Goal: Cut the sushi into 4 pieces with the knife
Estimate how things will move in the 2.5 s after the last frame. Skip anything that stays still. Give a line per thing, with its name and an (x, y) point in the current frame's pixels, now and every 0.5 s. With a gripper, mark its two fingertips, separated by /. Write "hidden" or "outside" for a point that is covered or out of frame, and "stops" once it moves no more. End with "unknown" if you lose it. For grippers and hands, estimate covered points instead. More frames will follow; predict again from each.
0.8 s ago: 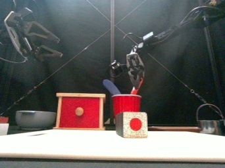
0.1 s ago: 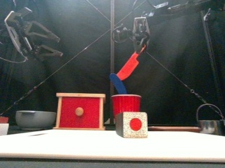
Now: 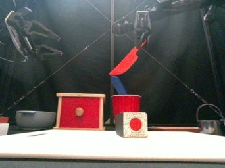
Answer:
red plastic knife: (127, 62) (119, 53) (112, 58) (107, 60) stops
left gripper: (60, 39)/(63, 54) (60, 36)/(63, 51) (68, 39)/(71, 53) (79, 46)/(80, 59) (89, 54)/(86, 64) (92, 56)/(89, 61)
right gripper: (138, 48)/(142, 47) (135, 40)/(140, 39) (131, 48)/(136, 48) (129, 54)/(133, 53) stops

